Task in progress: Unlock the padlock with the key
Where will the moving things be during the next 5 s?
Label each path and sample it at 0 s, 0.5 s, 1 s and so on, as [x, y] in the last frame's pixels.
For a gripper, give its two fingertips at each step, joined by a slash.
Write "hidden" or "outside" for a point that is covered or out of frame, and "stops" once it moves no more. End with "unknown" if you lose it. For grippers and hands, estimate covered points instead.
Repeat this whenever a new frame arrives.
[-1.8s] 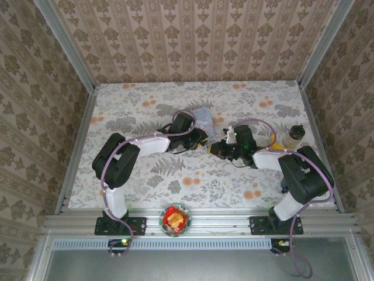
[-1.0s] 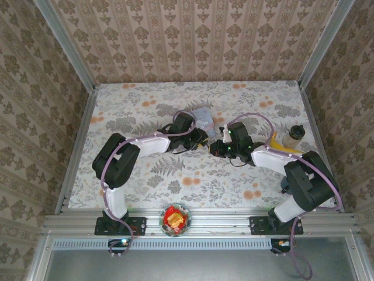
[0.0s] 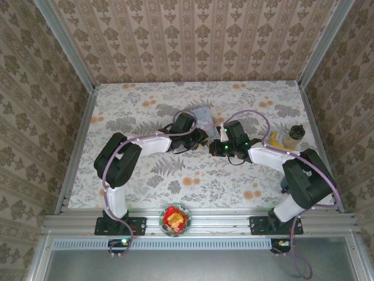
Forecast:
robot's left gripper: [204, 143]/[208, 139] [203, 142]/[207, 138] [203, 140]/[207, 136] [204, 140]/[208, 136] [207, 141]/[210, 137] [207, 142]/[210, 137] [207, 142]/[210, 137] [205, 141]/[209, 137] [204, 143]/[210, 134] [200, 147]/[208, 137] [198, 149]/[208, 144]
robot's right gripper: [210, 149]/[210, 149] [210, 147]/[210, 147] [210, 146]/[210, 146] [211, 145]/[211, 145] [214, 145]/[214, 145] [214, 146]/[214, 146] [211, 144]/[211, 144] [209, 143]/[209, 143] [207, 137]/[211, 139] [209, 140]/[215, 142] [215, 138]/[223, 140]

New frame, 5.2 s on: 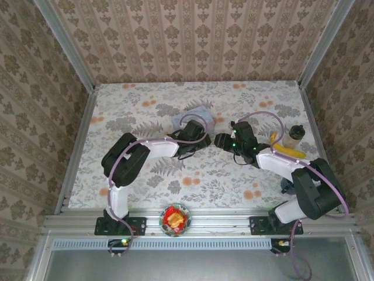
robot's left gripper: [198, 144]/[207, 140] [197, 136]/[205, 134] [191, 138]/[197, 136] [191, 137]/[197, 137] [193, 137]/[196, 137] [196, 141]/[198, 140] [199, 145]/[201, 143] [201, 145]/[203, 144] [201, 145]/[203, 144] stops
robot's right gripper: [217, 139]/[224, 142] [217, 139]/[225, 141] [217, 139]/[225, 142] [216, 139]/[224, 142] [216, 141]/[223, 143] [206, 152]/[213, 151] [203, 154]/[210, 152] [199, 150]/[204, 148] [200, 149]/[205, 147] [201, 146]/[201, 146] [203, 145]/[203, 145]

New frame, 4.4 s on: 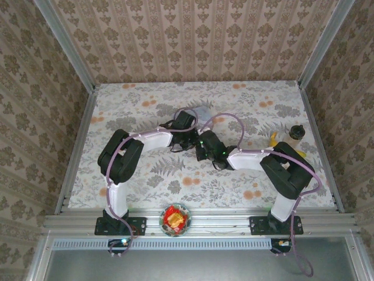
robot's left gripper: [199, 143]/[202, 142] [201, 142]/[203, 141] [202, 142]/[204, 141] [200, 150]/[208, 143] [192, 141]/[207, 132] [175, 127]/[194, 123] [168, 114]/[187, 113] [179, 98]/[197, 101] [186, 104]/[202, 108] [191, 105]/[204, 108] [191, 106]/[204, 109]
robot's right gripper: [201, 146]/[201, 146] [202, 145]/[202, 145] [203, 144]/[204, 144] [210, 139]/[210, 139] [211, 138]/[215, 141] [216, 141]/[223, 143] [218, 141]/[228, 142] [217, 143]/[228, 144] [201, 137]/[212, 136] [202, 139]/[213, 138] [206, 138]/[211, 138]

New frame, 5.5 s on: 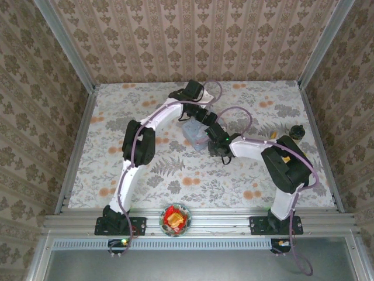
light blue tin box: [203, 131] [207, 135] [211, 138] [211, 138] [212, 136] [212, 133] [211, 133] [209, 133] [205, 134] [201, 135] [202, 134]
robot's left gripper: [201, 115]/[214, 122] [177, 118]/[196, 122] [181, 133]/[198, 135] [187, 134]/[198, 135] [189, 134]/[197, 134] [188, 133]/[196, 133] [188, 133]/[195, 133] [184, 132]/[190, 132] [174, 132]/[183, 131] [168, 131]/[184, 128] [182, 137]/[193, 133]
robot's right gripper: [215, 149]/[219, 149] [218, 155]/[222, 155] [221, 159]/[225, 159] [221, 159]/[226, 159] [222, 154]/[227, 155] [223, 150]/[227, 151] [224, 145]/[228, 146] [216, 159]/[220, 160] [222, 161]/[226, 163] [230, 162]/[235, 163] [225, 161]/[229, 161]

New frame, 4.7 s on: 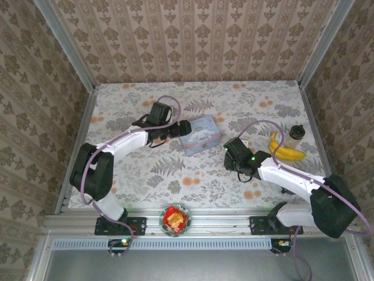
robot's left gripper: [173, 133]/[189, 129] [185, 129]/[195, 125] [181, 127]/[191, 121] [155, 130]/[167, 119] [135, 136]/[149, 125] [111, 135]/[128, 125] [105, 143]/[125, 136] [115, 135]/[136, 136] [114, 136]/[135, 137] [116, 130]/[135, 132] [119, 130]/[138, 132]
robot's right gripper: [229, 161]/[233, 162] [222, 161]/[227, 162] [217, 163]/[222, 163] [214, 167]/[221, 167] [210, 166]/[221, 164] [226, 146]/[249, 147] [248, 140]/[271, 143] [252, 135]/[275, 136] [256, 135]/[279, 137] [255, 135]/[277, 136] [249, 135]/[270, 134]

